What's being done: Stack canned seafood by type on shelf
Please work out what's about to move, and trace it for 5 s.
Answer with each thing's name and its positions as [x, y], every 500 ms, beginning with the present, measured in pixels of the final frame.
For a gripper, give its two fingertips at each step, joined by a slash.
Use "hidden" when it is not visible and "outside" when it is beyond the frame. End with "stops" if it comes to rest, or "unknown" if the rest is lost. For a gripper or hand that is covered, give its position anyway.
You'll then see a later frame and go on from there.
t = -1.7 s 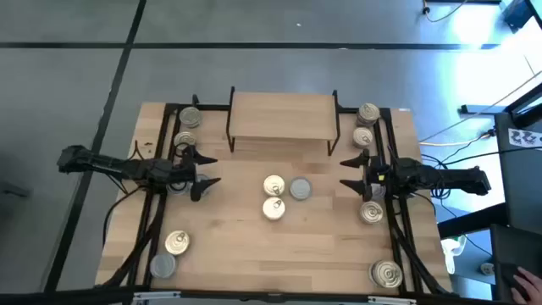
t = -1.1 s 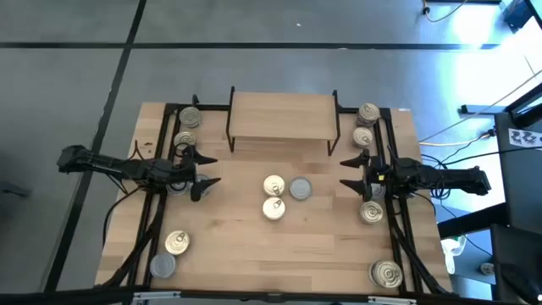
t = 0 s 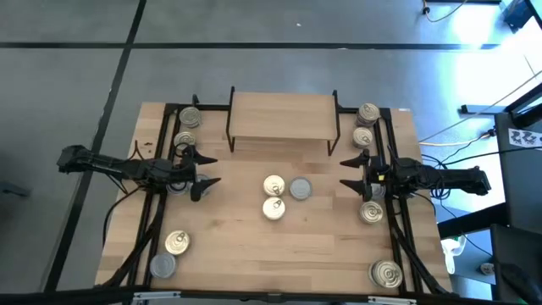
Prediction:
robot's left gripper: [218, 161]/[221, 179] [218, 161]/[221, 179] [218, 161]/[221, 178] [218, 162]/[221, 178] [219, 156]/[222, 172] [232, 159]/[237, 176] [245, 169]/[250, 186] [254, 175]/[258, 192] [260, 177]/[264, 193] stops
robot's right gripper: [339, 181]/[339, 164] [339, 181]/[339, 164] [340, 178]/[340, 162] [340, 178]/[340, 161] [340, 177]/[340, 161] [340, 177]/[340, 161] [335, 177]/[335, 160] [314, 183]/[316, 165] [293, 190]/[295, 172] [288, 194]/[289, 176] [284, 193]/[286, 175]

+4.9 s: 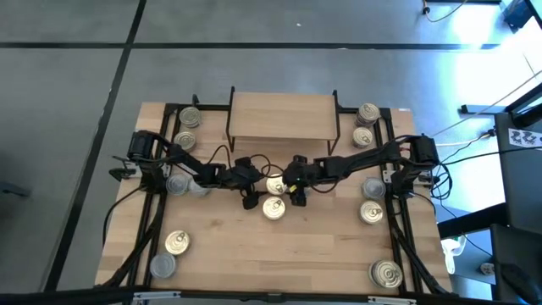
gold pull-tab can: [276, 185] [273, 184] [270, 183] stops
robot's right gripper: [285, 193]/[286, 175] [281, 195]/[282, 178] [273, 193]/[275, 176] [272, 194]/[274, 177] [271, 191]/[273, 174] [271, 189]/[270, 171] [274, 185]/[273, 167] [273, 182]/[271, 165] [272, 189]/[267, 174] [273, 185]/[269, 170] [273, 190]/[269, 178]

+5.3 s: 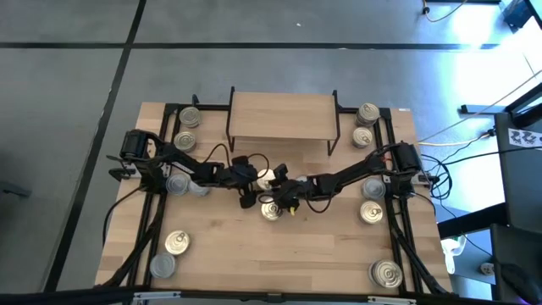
robot's right gripper: [272, 188]/[269, 181] [272, 187]/[270, 181] [276, 188]/[275, 179] [282, 186]/[283, 171] [276, 190]/[277, 174] [272, 189]/[272, 174] [271, 188]/[272, 172] [269, 187]/[269, 171] [265, 187]/[265, 171] [263, 187]/[262, 170] [270, 186]/[268, 169]

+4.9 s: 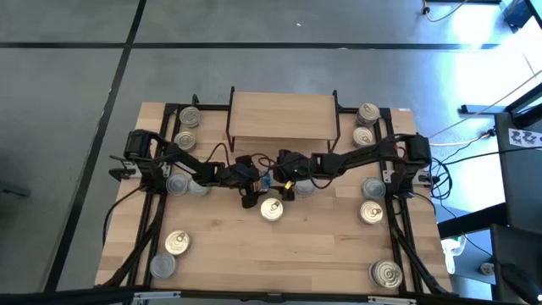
gold pull-tab can: [262, 181] [262, 181] [262, 181] [262, 180] [264, 181] [265, 182] [269, 178] [279, 160] [295, 128] [308, 114] [312, 115]
robot's left gripper: [264, 174]/[267, 193] [264, 174]/[267, 193] [264, 174]/[267, 193] [264, 174]/[267, 192] [265, 176]/[267, 194] [264, 177]/[267, 195] [257, 176]/[261, 193] [242, 172]/[249, 190] stops
robot's right gripper: [269, 186]/[268, 169] [274, 190]/[267, 176] [270, 191]/[261, 181] [266, 187]/[257, 180] [266, 180]/[258, 172] [265, 182]/[260, 176] [268, 171]/[264, 165] [274, 154]/[272, 147] [297, 127]/[299, 117] [318, 115]/[323, 105] [318, 119]/[322, 108]

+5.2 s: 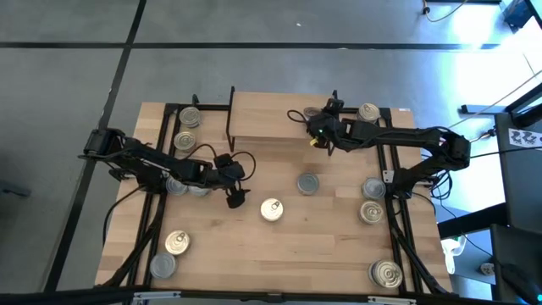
gold pull-tab can: [312, 117] [312, 117] [312, 118] [312, 116] [316, 109] [320, 99] stops
robot's left gripper: [244, 172]/[250, 190] [244, 172]/[250, 190] [244, 172]/[251, 190] [245, 172]/[251, 190] [247, 172]/[253, 190] [247, 172]/[253, 190] [248, 176]/[253, 195] [252, 189]/[255, 209] [256, 205]/[258, 225] [255, 207]/[257, 224] [265, 208]/[265, 210]
robot's right gripper: [318, 120]/[322, 109] [319, 122]/[326, 105] [326, 134]/[332, 115] [305, 131]/[312, 113] [310, 116]/[319, 99] [318, 106]/[329, 90] [308, 151]/[314, 131] [302, 205]/[301, 184] [295, 218]/[294, 199] [294, 220]/[294, 201] [287, 220]/[288, 201]

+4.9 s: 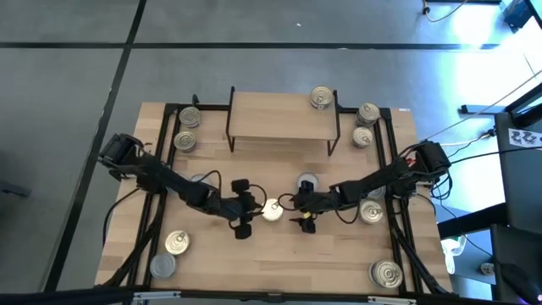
robot's right gripper: [289, 220]/[289, 201] [286, 220]/[287, 202] [284, 220]/[284, 201] [286, 219]/[285, 200] [286, 220]/[281, 202] [286, 221]/[278, 207] [282, 223]/[274, 209] [282, 219]/[274, 206] [279, 216]/[272, 204] stops

